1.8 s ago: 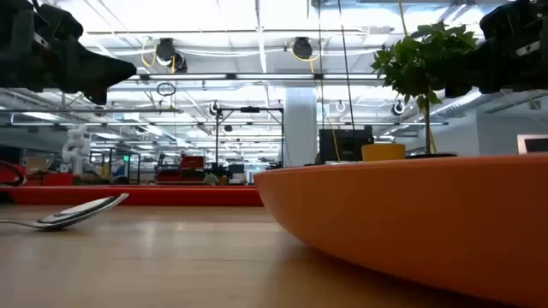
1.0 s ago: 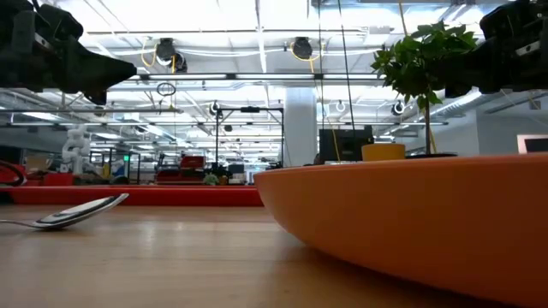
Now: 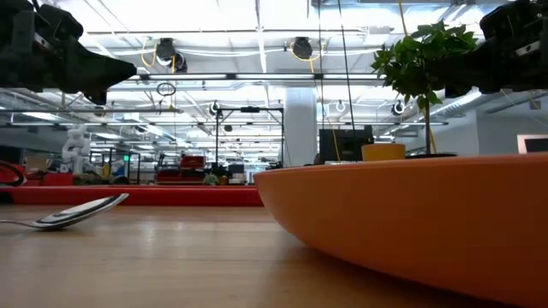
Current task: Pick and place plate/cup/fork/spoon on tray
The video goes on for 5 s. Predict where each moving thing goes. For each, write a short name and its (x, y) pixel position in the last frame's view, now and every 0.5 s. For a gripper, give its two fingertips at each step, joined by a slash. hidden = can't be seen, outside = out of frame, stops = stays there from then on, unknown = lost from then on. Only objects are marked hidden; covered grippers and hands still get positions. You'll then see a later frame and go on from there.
robot's left gripper: (136, 71)/(133, 69) (137, 71)/(135, 68) outside outside outside outside outside (215, 18)/(214, 18) (215, 18)/(214, 17) (215, 19)/(214, 17) (218, 14)/(217, 12)
robot's right gripper: (428, 73)/(428, 73) (428, 73)/(428, 73) (428, 73)/(428, 73) (427, 65)/(427, 65) (427, 54)/(427, 54) (423, 27)/(423, 27) (380, 28)/(380, 29) (376, 99)/(376, 100) (380, 128)/(378, 128) (388, 146)/(386, 146) (384, 147)/(384, 147)

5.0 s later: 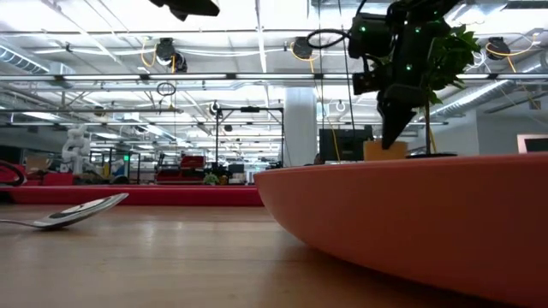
yellow-orange cup: (385, 168) (337, 135) (296, 104) (273, 76) (261, 57) (252, 44) (240, 27) (230, 5) (245, 6) (271, 19) (273, 25)
robot's left gripper: (218, 14)/(217, 12) (240, 41)/(238, 40) (264, 79)/(262, 78) (256, 79)/(264, 81) (258, 79)/(267, 83) (260, 78)/(266, 81) (233, 47)/(239, 41) outside (264, 16)/outside (287, 33)/(292, 12) (288, 37)/(293, 19)
robot's right gripper: (384, 147)/(384, 147) (339, 120)/(339, 120) (296, 71)/(296, 71) (287, 63)/(287, 64) (281, 45)/(281, 45) (280, 40)/(280, 41) (297, 4)/(298, 10) outside/(300, 10) outside/(290, 2) outside/(275, 13) (270, 1)/(275, 24)

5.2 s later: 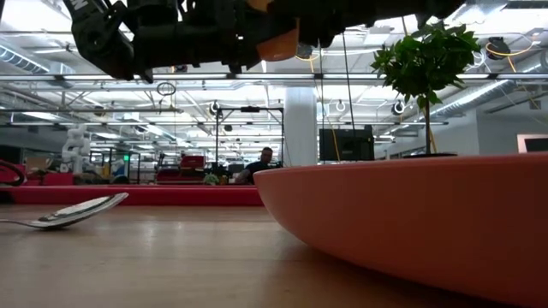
yellow-orange cup: (273, 27) (272, 26) (277, 20) (284, 32) (276, 57) (270, 53) (265, 57) (234, 74) (173, 108) (138, 131) (120, 157)
robot's left gripper: (289, 39)/(293, 21) (288, 37)/(293, 18) (282, 52)/(287, 37) (221, 20)/(220, 7) (236, 2)/(228, 3) (254, 27)/(246, 33) (250, 40)/(248, 41) (212, 65)/(212, 65) (158, 102)/(157, 102) (130, 122)/(130, 122) (123, 151)/(124, 151)
robot's right gripper: (266, 11)/(272, 33) (265, 10)/(271, 27) outside/(281, 15) (283, 34)/(288, 51) (266, 46)/(270, 67) (266, 47)/(270, 68) (265, 44)/(269, 65) (279, 22)/(282, 47) (295, 39)/(302, 54) (304, 45)/(308, 60) (301, 37)/(305, 53)

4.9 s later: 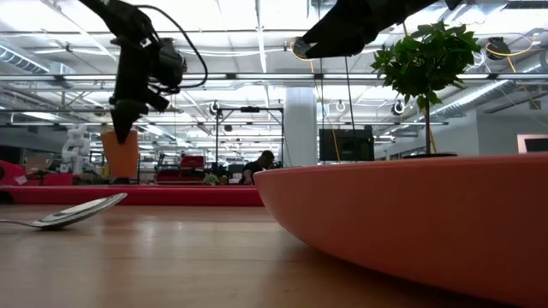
yellow-orange cup: (121, 154) (119, 166) (121, 170) stops
orange plate: (450, 222) (450, 222) (450, 222) (450, 222) (450, 222) (450, 222) (450, 222) (450, 222) (451, 222) (452, 221) (443, 175)
robot's left gripper: (122, 144)/(122, 144) (119, 161)/(119, 161) (123, 159)/(125, 162) (130, 131)/(132, 136) (158, 65)/(159, 60) (174, 20)/(163, 7) (173, 19)/(155, 4) (188, 10)/outside (189, 11)/outside (184, 5)/outside (180, 2)/outside
robot's right gripper: (302, 39)/(306, 54) (302, 39)/(305, 53) (302, 39)/(306, 53) (297, 29)/(302, 45) (318, 5)/(311, 40) outside outside outside outside outside outside

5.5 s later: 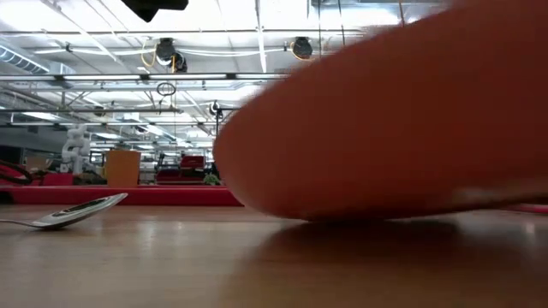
orange plate: (432, 118) (329, 73) (263, 92) (218, 120) (182, 149) (167, 175) (162, 180) (164, 184) stops
robot's left gripper: (184, 4)/outside (162, 12)/outside (155, 9)/outside (144, 32)/(125, 18) (135, 46)/(116, 33) (140, 46)/(122, 35) (143, 42)/(125, 29) (143, 41)/(125, 29) (153, 24)/(136, 8) (160, 9)/outside (169, 15)/outside
robot's right gripper: outside (423, 19)/(422, 19) (301, 83)/(301, 83) (228, 99)/(228, 99) (185, 148)/(185, 148) (174, 175)/(174, 175) (173, 168)/(173, 165) (204, 145)/(206, 145) (257, 142)/(260, 141) (379, 105)/(379, 111) (472, 157)/(473, 156)

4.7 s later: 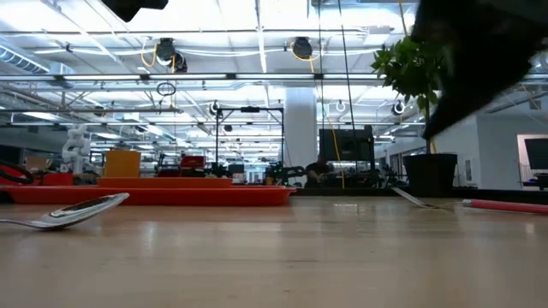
fork with pink handle: (479, 204) (479, 204) (479, 204) (473, 203) (386, 157) (300, 111) (267, 123) (249, 149) (238, 167) (241, 173) (244, 179)
robot's left gripper: (164, 3)/outside (175, 24)/(160, 9) (181, 23)/(166, 7) (181, 23)/(167, 7) (181, 22)/(166, 8) (200, 24)/(189, 11) (187, 21)/(174, 6) (185, 22)/(172, 7) (187, 22)/(173, 8) (192, 24)/(179, 12) (192, 24)/(179, 12)
robot's right gripper: (432, 129)/(429, 135) (468, 166)/(470, 163) (464, 204)/(468, 194) (455, 204)/(455, 203) (340, 126)/(341, 127) (282, 89)/(283, 91) (227, 102)/(229, 104) (220, 137)/(222, 139) (245, 157)/(247, 158) (252, 176)/(254, 178) (252, 179)/(254, 181)

